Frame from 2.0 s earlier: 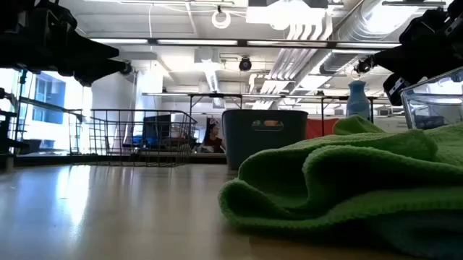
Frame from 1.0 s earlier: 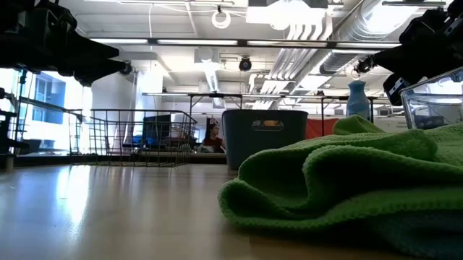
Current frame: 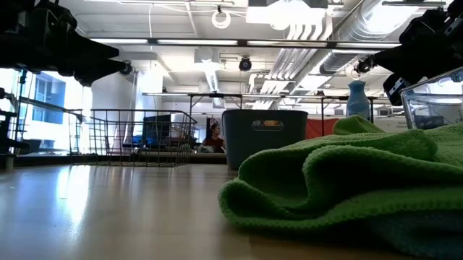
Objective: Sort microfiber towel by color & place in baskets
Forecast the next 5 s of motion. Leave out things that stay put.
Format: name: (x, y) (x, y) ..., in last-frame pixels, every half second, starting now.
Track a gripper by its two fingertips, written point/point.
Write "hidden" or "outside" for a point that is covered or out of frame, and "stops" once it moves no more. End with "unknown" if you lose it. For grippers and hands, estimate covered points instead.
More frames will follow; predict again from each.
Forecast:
robot's left gripper: (126, 67)/(120, 55) (126, 67)/(120, 55) (126, 67)/(120, 55) (126, 51)/(119, 35) (115, 17)/outside (117, 20)/outside (121, 27)/outside (136, 26)/outside (66, 12)/outside outside outside

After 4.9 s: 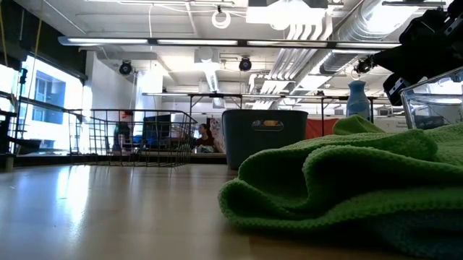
green microfiber towel: hidden hidden hidden hidden hidden (13, 38) (90, 92) (158, 71) (151, 64) (147, 80) (145, 89)
robot's left gripper: outside outside outside outside outside outside outside (174, 1)/(174, 1) (155, 15)/(155, 15) (151, 33)/(151, 33) (142, 28)/(142, 28)

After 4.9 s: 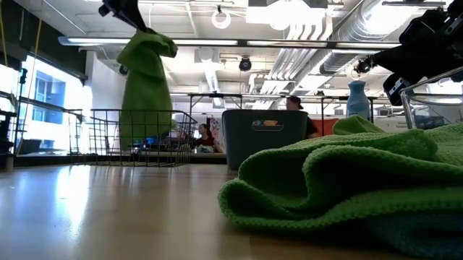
green microfiber towel: (147, 88) (135, 94) (141, 110) (144, 125) (142, 133) (138, 142) (135, 149) stops
robot's left gripper: (145, 32)/(145, 32) (139, 34)/(139, 34) (150, 47)/(150, 47) (150, 82)/(150, 82) (142, 97)/(142, 97) (132, 116)/(132, 116) (132, 133)/(132, 133) (129, 137)/(140, 136) (128, 135)/(145, 131) (130, 110)/(146, 104) (173, 74)/(183, 60)

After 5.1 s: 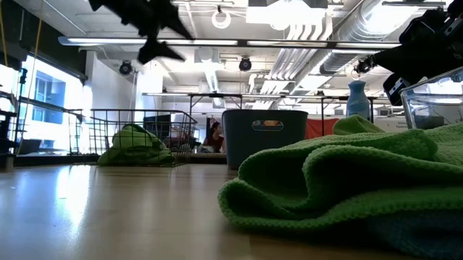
green microfiber towel with tag: (360, 136) (360, 136) (360, 136) (360, 136) (360, 136) (360, 136) (360, 136) (360, 136) (360, 136) (369, 130) (356, 95)
robot's left gripper: (187, 58)/(195, 41) outside outside outside outside outside outside outside outside outside outside
robot's right gripper: (374, 60)/(374, 60) (374, 60)/(374, 60) (374, 60)/(374, 60) (371, 46)/(371, 46) (366, 9)/(366, 9) (330, 28)/(335, 43) (349, 91)/(377, 98) (346, 115)/(375, 118) (351, 126)/(373, 126) (371, 112)/(372, 112) (334, 48)/(334, 48)

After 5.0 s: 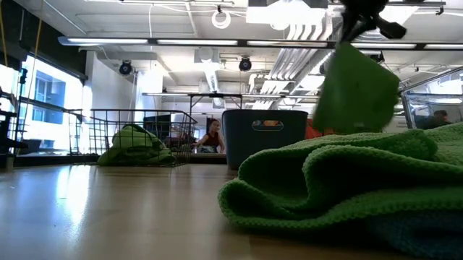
green microfiber towel with tag: (356, 95) (297, 48) (250, 52) (204, 57) (174, 65) (150, 99) (142, 130) (143, 139) stops
robot's right gripper: (334, 48)/(334, 48) outside outside outside (179, 18)/(179, 18) (148, 45)/(148, 45) (157, 95)/(157, 95) (159, 109)/(159, 109) (155, 108)/(166, 116) (183, 86)/(196, 95) (234, 54)/(245, 60)

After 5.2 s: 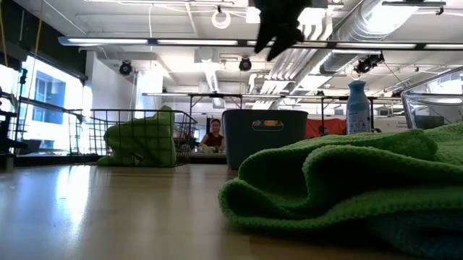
green microfiber towel: (347, 177) (347, 177) (347, 177) (347, 177) (346, 175) (345, 174) (283, 128) (205, 71) (154, 51) (155, 62) (166, 56)
robot's right gripper: (257, 53)/(269, 61) outside/(295, 14) outside/(319, 10) (343, 61)/(316, 90) (360, 133)/(329, 137) (378, 159)/(359, 157) (334, 30)/(334, 31) outside outside outside outside

